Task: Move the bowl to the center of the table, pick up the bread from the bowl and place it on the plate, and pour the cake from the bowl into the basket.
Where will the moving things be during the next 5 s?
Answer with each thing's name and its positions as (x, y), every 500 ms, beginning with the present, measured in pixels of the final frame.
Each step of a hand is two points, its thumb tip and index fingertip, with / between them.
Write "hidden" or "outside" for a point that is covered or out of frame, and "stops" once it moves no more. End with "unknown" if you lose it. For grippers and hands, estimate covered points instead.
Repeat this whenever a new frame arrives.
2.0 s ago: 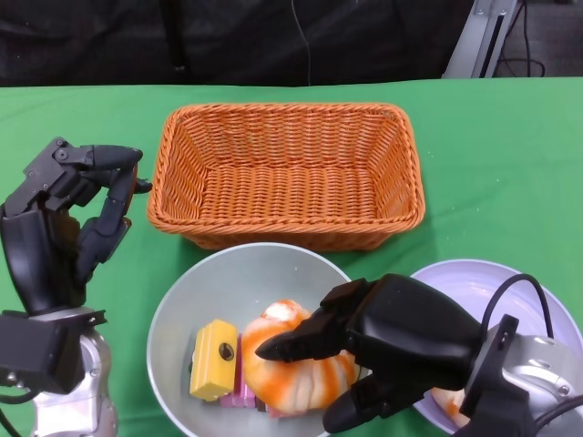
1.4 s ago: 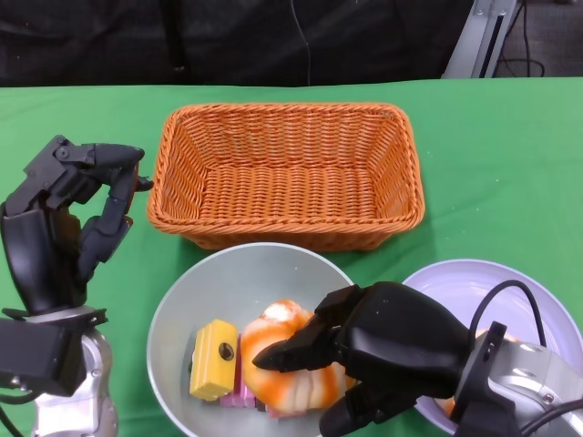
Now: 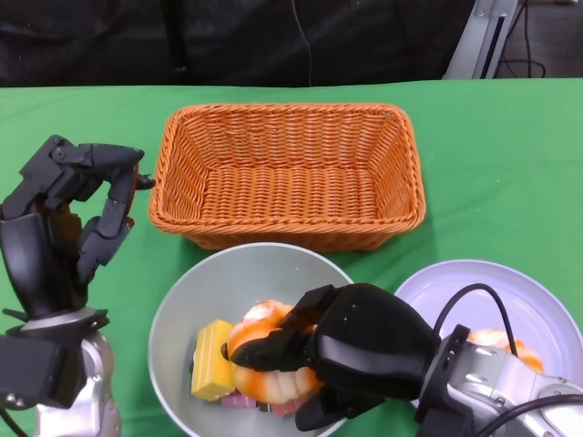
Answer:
orange striped croissant bread: (284, 352) (283, 356) (281, 360) (280, 360) (280, 359) (281, 352) (280, 325) (280, 298) (293, 281) (316, 272) (345, 262)
left robot hand: (133, 166)/(144, 154) (134, 168)/(145, 156) (134, 169)/(145, 157) (132, 170)/(143, 158) (130, 171)/(141, 159) (127, 173)/(138, 162) (126, 174)/(137, 162) (124, 175)/(135, 163) (122, 176)/(133, 163) (120, 176)/(131, 164) (117, 175)/(128, 162)
right robot hand: (297, 422)/(230, 358) (294, 415)/(231, 367) (293, 409)/(232, 376) (295, 411)/(234, 380) (293, 407)/(236, 377) (289, 401)/(238, 371) (288, 377)/(242, 346) (287, 353)/(246, 321) (299, 339)/(263, 304) (322, 331)/(289, 295) (350, 324)/(321, 284)

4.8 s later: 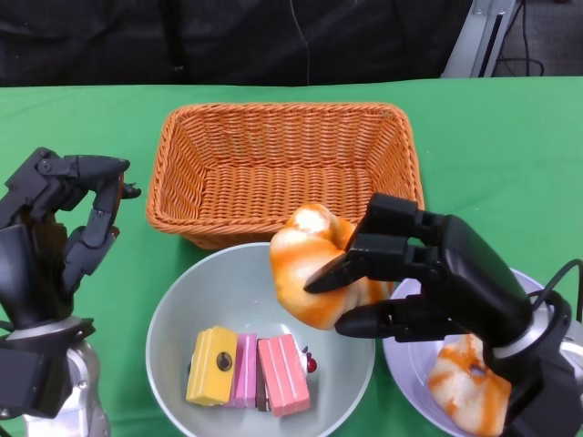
orange striped croissant bread: (330, 266) (383, 265) (450, 272) (487, 282) (497, 305) (504, 318) (499, 324) (496, 324) (492, 322) stops
left robot hand: (118, 177)/(129, 164) (112, 172)/(123, 160) (109, 166)/(120, 154) (110, 160)/(123, 147) (111, 159)/(124, 147) (110, 162)/(123, 149) (115, 164)/(128, 152) (119, 168)/(132, 155) (123, 171)/(137, 158) (128, 186)/(141, 164) (132, 217)/(143, 174)
right robot hand: (335, 327)/(304, 289) (386, 326)/(360, 284) (448, 330)/(427, 287) (481, 337)/(462, 293) (489, 355)/(468, 310) (493, 358)/(472, 313) (491, 357)/(461, 310) (489, 348)/(460, 294) (488, 338)/(462, 275) (489, 327)/(466, 258) (492, 315)/(476, 242)

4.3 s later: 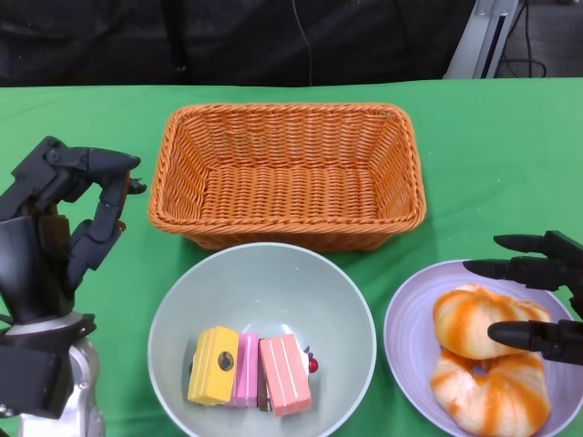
left robot hand: (126, 173)/(140, 160) (130, 205)/(142, 170) (135, 236)/(145, 180) (139, 268)/(147, 189) (118, 315)/(151, 232) (128, 348)/(179, 274) (135, 376)/(189, 324) (126, 406)/(176, 379) (134, 421)/(184, 402) (146, 426)/(203, 406) (154, 428)/(211, 412)
right robot hand: (487, 331)/(463, 264) (491, 320)/(472, 248) (494, 308)/(482, 232) (497, 296)/(491, 217) (498, 291)/(494, 211) (500, 282)/(504, 195) (503, 277)/(512, 185) (505, 275)/(514, 183) (503, 275)/(512, 183) (499, 278)/(507, 185) (497, 280)/(504, 187)

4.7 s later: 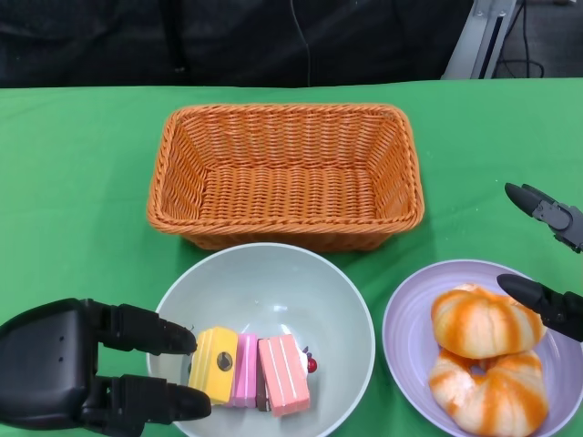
left robot hand: (150, 428)/(210, 406) (156, 428)/(212, 415) (161, 428)/(213, 424) (167, 429)/(215, 433) (171, 429)/(223, 428) (173, 428)/(221, 427) (171, 424)/(217, 423) (166, 417)/(216, 411) (162, 413)/(216, 403) (158, 414)/(216, 401) (157, 408)/(218, 388)
right robot hand: (497, 279)/(505, 186) (496, 282)/(504, 188) (496, 285)/(503, 191) (495, 288)/(503, 194) (496, 287)/(504, 193) (498, 288)/(506, 194) (501, 288)/(509, 194) (504, 287)/(513, 192) (507, 285)/(517, 190) (509, 283)/(519, 188) (513, 282)/(522, 187)

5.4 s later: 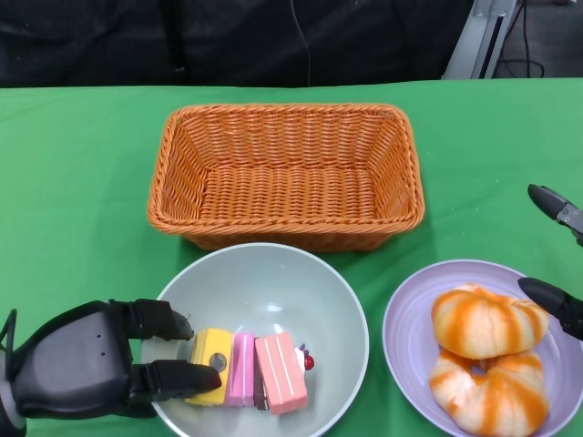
gray-green bowl: (255, 346) (255, 347) (254, 346) (253, 346) (254, 350) (254, 359) (251, 357) (252, 347) (253, 335) (253, 320) (251, 320)
yellow cake slice: (210, 366) (210, 368) (208, 369) (207, 371) (207, 372) (204, 375) (199, 370) (200, 360) (204, 350) (206, 338) (205, 338)
magenta cake slice: (240, 369) (239, 370) (238, 370) (237, 370) (237, 373) (233, 381) (228, 378) (229, 365) (234, 353) (236, 340) (235, 340)
salmon cake slice with cherry: (281, 373) (281, 375) (280, 374) (279, 373) (280, 380) (276, 391) (271, 390) (271, 377) (275, 362) (277, 343) (275, 343)
left robot hand: (159, 405)/(220, 381) (158, 404)/(218, 383) (158, 405)/(215, 387) (158, 405)/(212, 392) (157, 404)/(211, 391) (152, 405)/(208, 391) (146, 398)/(205, 381) (148, 390)/(205, 371) (154, 383)/(208, 363) (162, 374)/(212, 350) (159, 374)/(216, 342)

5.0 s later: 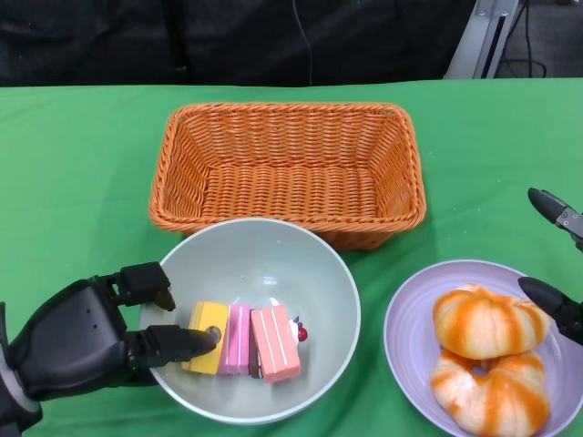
gray-green bowl: (251, 320) (251, 322) (251, 322) (249, 322) (248, 322) (252, 323) (264, 324) (267, 323) (278, 319) (281, 308) (277, 301)
yellow cake slice: (205, 338) (206, 339) (206, 339) (205, 339) (204, 339) (207, 340) (218, 341) (222, 341) (231, 338) (235, 330) (231, 326)
magenta cake slice: (235, 340) (235, 341) (235, 341) (234, 341) (234, 341) (236, 341) (248, 342) (250, 341) (260, 340) (265, 332) (264, 328)
salmon cake slice with cherry: (275, 343) (275, 345) (275, 345) (274, 345) (274, 346) (276, 346) (288, 346) (290, 344) (301, 341) (306, 329) (304, 324)
left robot hand: (159, 374)/(216, 342) (160, 380)/(217, 348) (161, 389)/(213, 362) (161, 391)/(208, 371) (161, 394)/(202, 381) (167, 394)/(205, 385) (183, 397)/(218, 389) (188, 395)/(216, 390) (201, 394)/(220, 387) (208, 387)/(222, 377) (205, 385)/(216, 374)
right robot hand: (518, 280)/(528, 190) (516, 282)/(527, 191) (515, 282)/(526, 191) (515, 279)/(527, 191) (516, 275)/(528, 190) (522, 270)/(534, 187) (531, 267)/(543, 184) (528, 269)/(539, 185) (533, 268)/(543, 184) (535, 267)/(541, 189) (535, 268)/(539, 194)

